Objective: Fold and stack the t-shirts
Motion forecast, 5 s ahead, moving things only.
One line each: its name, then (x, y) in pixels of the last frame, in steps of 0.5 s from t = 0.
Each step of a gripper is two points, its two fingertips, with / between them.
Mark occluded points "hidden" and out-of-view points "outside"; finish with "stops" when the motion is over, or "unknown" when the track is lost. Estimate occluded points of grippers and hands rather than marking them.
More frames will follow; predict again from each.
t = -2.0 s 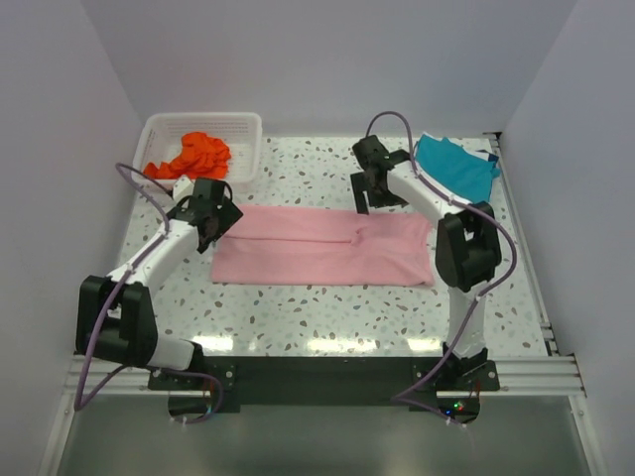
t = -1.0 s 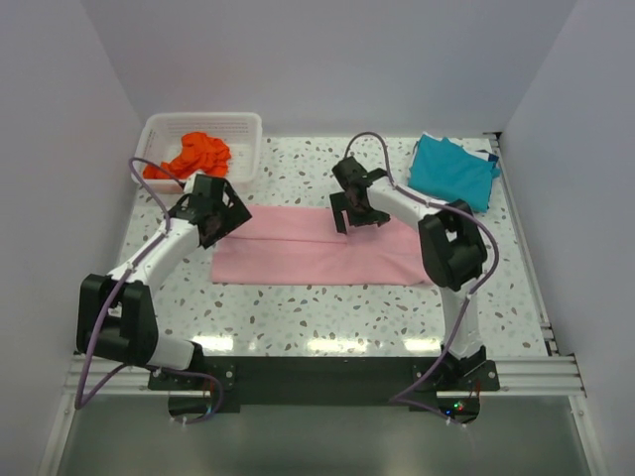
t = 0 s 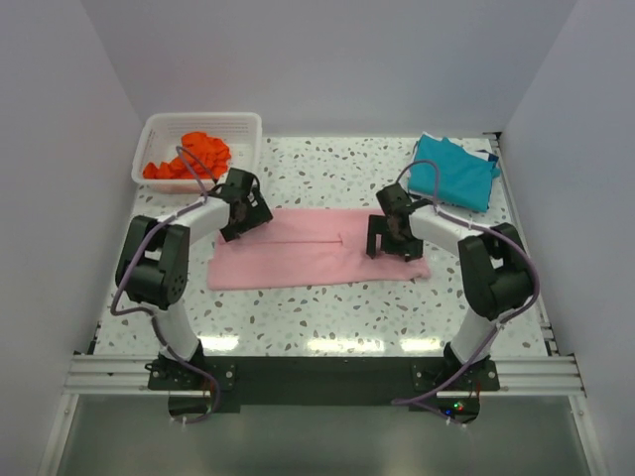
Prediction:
pink t-shirt: (317, 248) (303, 251) (301, 241) (309, 242) (317, 248) (324, 253) stops
robot's left gripper: (239, 236)/(266, 222) (223, 272)/(252, 257) (245, 283)/(274, 267) (297, 305)/(325, 289) (307, 312)/(339, 300) (265, 307)/(299, 296) (257, 331)/(273, 326) (276, 331)/(276, 331) (283, 339)/(283, 339) stops
robot's right gripper: (373, 256)/(405, 259) (346, 225)/(375, 222) (334, 200)/(360, 190) (330, 199)/(349, 182) (331, 194)/(350, 177) (339, 173)/(365, 159) (337, 275)/(368, 266) (323, 332)/(354, 316) (338, 346)/(353, 339) (345, 352)/(352, 348) (348, 349)/(349, 349)

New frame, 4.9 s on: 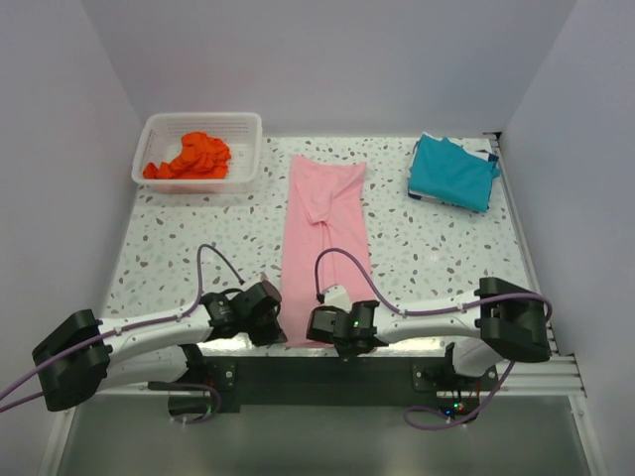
pink t-shirt: (326, 255) (326, 258) (325, 260) (324, 261) (324, 261) (324, 261) (324, 261) (325, 262) (326, 265) (329, 255) (331, 236)
robot's left gripper: (284, 339)/(284, 339) (283, 341)/(283, 341) (279, 344)/(279, 344) (278, 345)/(278, 345) (278, 345)/(278, 345) (278, 345)/(278, 345) (278, 345)/(278, 345) (279, 345)/(279, 345) (275, 349)/(275, 349) (290, 320)/(290, 320) (299, 263)/(299, 263)
robot's right gripper: (347, 350)/(349, 349) (346, 351)/(347, 351) (331, 349)/(332, 349) (307, 363)/(330, 348) (324, 350)/(357, 334) (360, 355)/(382, 352) (354, 348)/(372, 346) (354, 355)/(354, 355) (358, 360)/(358, 360) (360, 327)/(361, 327) (358, 274)/(359, 274)

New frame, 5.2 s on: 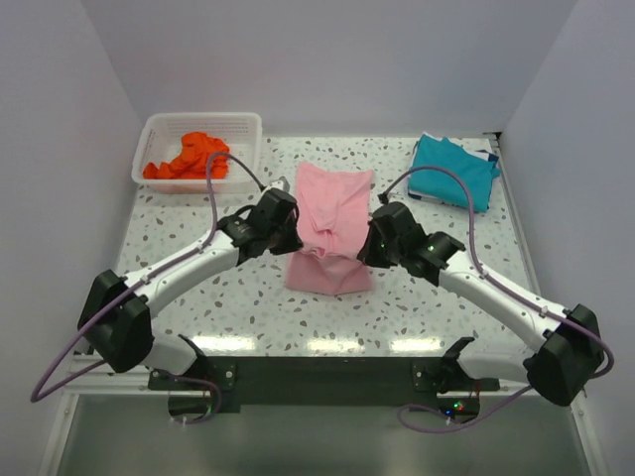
robot's left gripper: (301, 245)/(301, 245) (295, 230)/(295, 230) (297, 229)/(297, 229) (297, 229)/(297, 229) (283, 226)/(313, 219) (272, 228)/(302, 221) (251, 272)/(281, 262) (251, 279)/(281, 269) (263, 282)/(286, 273) (279, 277)/(288, 274) (285, 277)/(285, 277)
robot's right gripper: (360, 256)/(360, 256) (361, 238)/(361, 238) (364, 237)/(364, 237) (364, 240)/(364, 240) (345, 226)/(374, 233) (342, 225)/(370, 230) (309, 240)/(334, 241) (307, 229)/(333, 229) (343, 227)/(374, 227) (364, 243)/(397, 247) (365, 268)/(396, 272)

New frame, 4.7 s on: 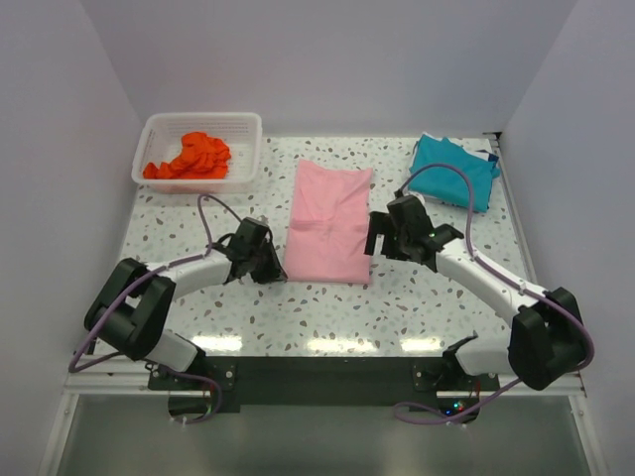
pink t-shirt: (329, 224) (329, 225) (328, 226) (325, 233) (325, 247) (327, 260) (327, 263) (326, 259) (326, 251) (328, 245) (329, 243)
robot's left gripper: (283, 277)/(286, 276) (283, 278)/(283, 278) (282, 278)/(282, 278) (277, 282)/(277, 282) (266, 294)/(266, 294) (264, 271)/(264, 271) (267, 254)/(267, 254) (272, 237)/(272, 237) (276, 216)/(276, 216) (293, 201)/(293, 201) (303, 199)/(303, 199)
robot's right gripper: (366, 249)/(399, 253) (365, 276)/(391, 280) (361, 280)/(370, 282) (358, 290)/(359, 291) (362, 306)/(362, 306) (368, 312)/(368, 312) (370, 298)/(370, 298) (369, 280)/(369, 280) (371, 260)/(371, 260) (378, 242)/(378, 242) (377, 232)/(377, 233)

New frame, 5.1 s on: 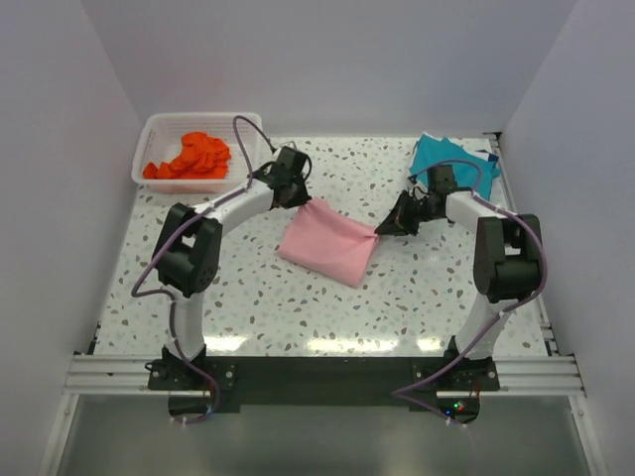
pink t-shirt: (329, 242) (330, 241) (331, 242) (331, 243) (333, 240) (339, 237) (339, 237) (339, 237) (339, 236) (339, 231) (355, 214)
robot's left gripper: (303, 201)/(304, 201) (296, 196)/(325, 190) (300, 213)/(328, 206) (303, 217)/(331, 209) (299, 215)/(327, 207) (248, 203)/(280, 190) (211, 257)/(243, 240) (206, 266)/(237, 248) stops
robot's right gripper: (376, 231)/(377, 232) (374, 201)/(395, 216) (340, 225)/(362, 236) (346, 218)/(368, 231) (351, 218)/(374, 228) (391, 203)/(422, 207) (377, 244)/(405, 255) (367, 252)/(390, 260) (366, 244)/(376, 249) (366, 235)/(367, 235) (382, 195)/(384, 195)

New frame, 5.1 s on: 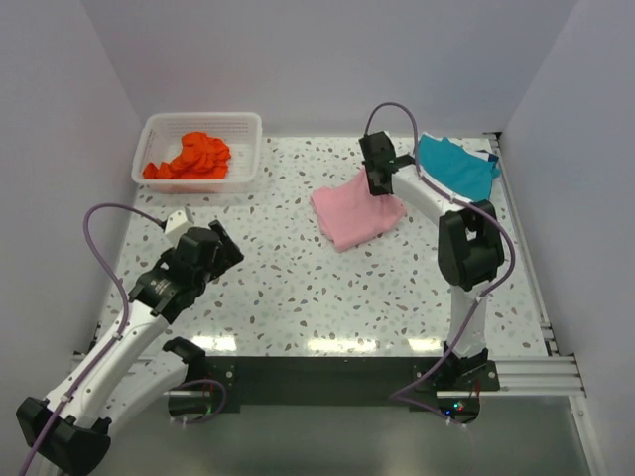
pink t-shirt: (358, 210) (369, 194) (387, 177) (401, 165) (424, 146) (436, 138) (440, 145) (439, 157) (444, 162) (447, 162) (449, 162)
robot's right gripper: (383, 190)/(385, 189) (394, 169)/(395, 169) (416, 151)/(417, 151) (422, 141)/(424, 141) (433, 124)/(435, 124) (443, 113)/(445, 114) (456, 125)/(457, 125) (466, 136)/(468, 136) (476, 159)/(477, 159) (483, 164)/(484, 164) (487, 163)/(488, 163)

